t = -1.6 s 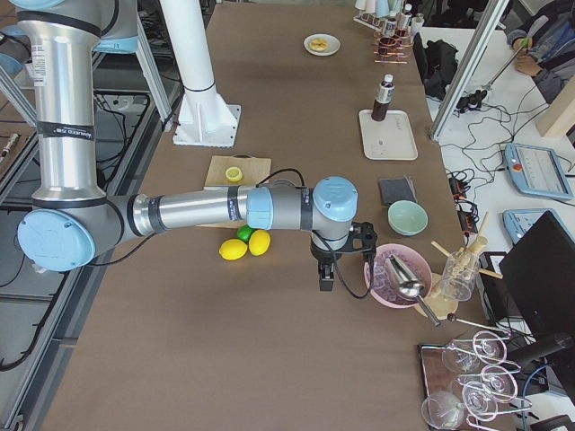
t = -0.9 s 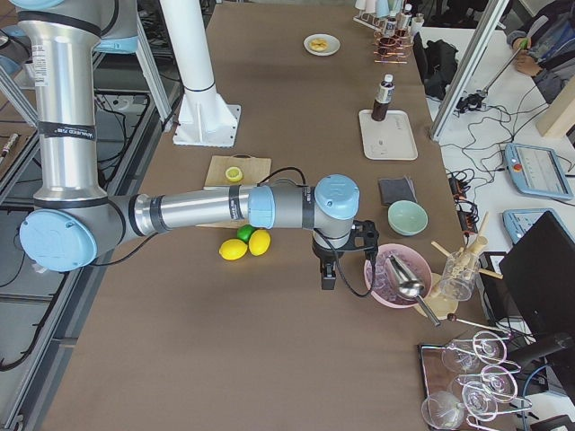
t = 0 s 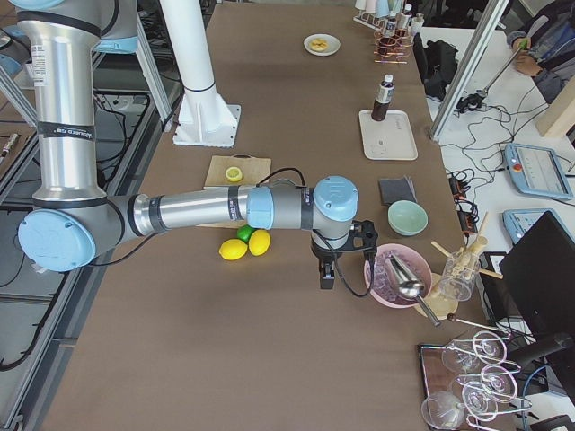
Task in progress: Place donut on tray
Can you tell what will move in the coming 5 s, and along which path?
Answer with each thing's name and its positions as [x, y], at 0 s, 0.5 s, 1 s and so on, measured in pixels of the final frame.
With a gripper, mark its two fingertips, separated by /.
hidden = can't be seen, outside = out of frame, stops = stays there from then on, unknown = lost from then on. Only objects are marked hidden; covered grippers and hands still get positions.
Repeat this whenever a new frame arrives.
robot's left gripper: outside outside outside outside outside outside/[305, 3] [310, 11]/[307, 19] [310, 21]/[307, 28] [314, 27]/[311, 34] [316, 31]/[315, 37] [317, 33]/[315, 38]
robot's right gripper: [323, 252]/[324, 283] [322, 252]/[323, 283] [321, 252]/[322, 283] [321, 250]/[322, 282] [319, 249]/[320, 280] [317, 250]/[317, 281] [314, 248]/[315, 280] [308, 248]/[309, 279] [303, 245]/[305, 277] stops

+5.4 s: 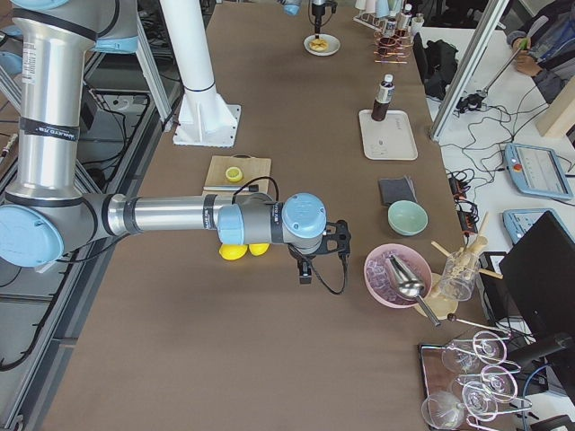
white plate: [322, 45] [322, 46] [322, 48] [321, 57] [321, 71] [319, 83] [318, 95] stops
yellow donut: [318, 44] [318, 45] [317, 47] [317, 56] [316, 70] hidden hidden hidden hidden [310, 96] [318, 92]
robot's left gripper: [317, 35]/[316, 40] [319, 39]/[319, 40] [318, 41]/[318, 41] [320, 43]/[320, 43] [317, 65]/[317, 65] [313, 80]/[313, 80] [305, 85]/[305, 85] [301, 87]/[302, 87] stops
robot's right gripper: [303, 243]/[305, 274] [303, 242]/[305, 274] [314, 220]/[314, 251] [327, 173]/[324, 200] [329, 134]/[323, 158] [319, 112]/[313, 133] [306, 102]/[299, 121] [300, 103]/[293, 122] [298, 108]/[295, 120] [298, 113]/[297, 114] [301, 112]/[301, 112]

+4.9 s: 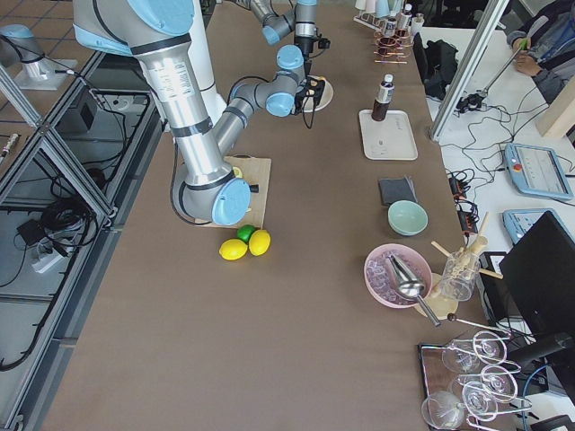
white plate: [313, 94] [321, 102] [329, 111] [344, 131] [365, 133] [385, 134] [394, 135] stops
yellow donut: [315, 89] [325, 100] [335, 113] [349, 132] [370, 134] [390, 137] [399, 138] stops
robot's left gripper: [300, 87]/[301, 88] [299, 83]/[305, 85] [298, 75]/[305, 76] [299, 68]/[306, 69] [299, 67]/[307, 69] [299, 68]/[307, 70] [300, 69]/[308, 71] [301, 70]/[309, 72] [304, 66]/[312, 68] [309, 49]/[313, 53] [310, 28]/[308, 34]
robot's right gripper: [300, 111]/[300, 112] [306, 114]/[306, 115] [316, 128]/[316, 128] [331, 144]/[331, 145] [352, 146]/[352, 147] [369, 143]/[369, 144] [378, 143]/[377, 143] [380, 135]/[375, 139] [382, 123]/[368, 138] [364, 151]/[355, 170] [338, 196]/[336, 221]

